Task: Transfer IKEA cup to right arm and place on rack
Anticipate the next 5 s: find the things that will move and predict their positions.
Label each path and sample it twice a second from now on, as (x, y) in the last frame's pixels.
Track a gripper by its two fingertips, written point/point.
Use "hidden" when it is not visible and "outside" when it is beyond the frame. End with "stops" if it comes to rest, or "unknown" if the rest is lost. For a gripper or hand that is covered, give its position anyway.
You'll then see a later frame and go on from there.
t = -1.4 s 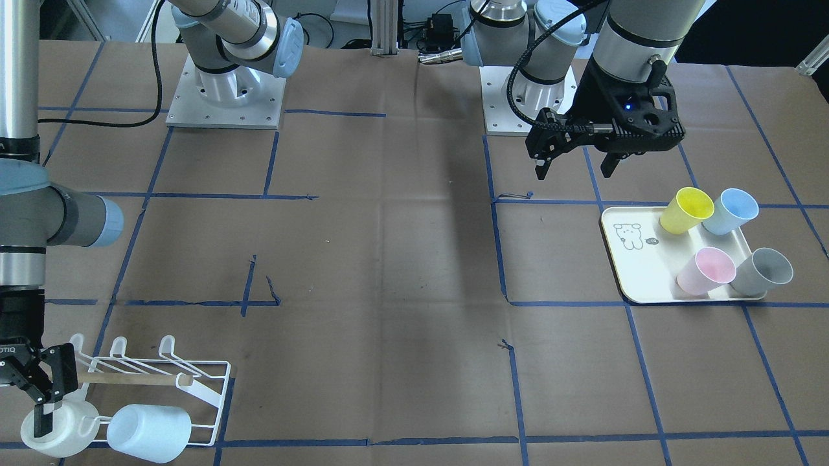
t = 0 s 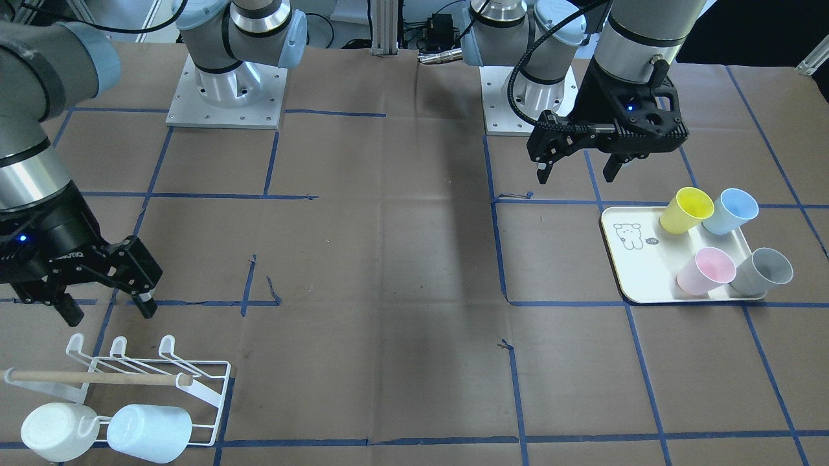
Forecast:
robot's left gripper: (604, 179)/(544, 180) (602, 179)/(543, 181) (602, 179)/(543, 181) (602, 180)/(543, 182) (602, 179)/(543, 181) (599, 178)/(540, 180) (591, 173)/(533, 174) (592, 168)/(534, 166) stops
robot's right gripper: (153, 310)/(86, 318) (196, 218)/(129, 225) (225, 180)/(157, 183) (261, 173)/(193, 174) (259, 167)/(193, 166) (246, 162)/(181, 160) stops

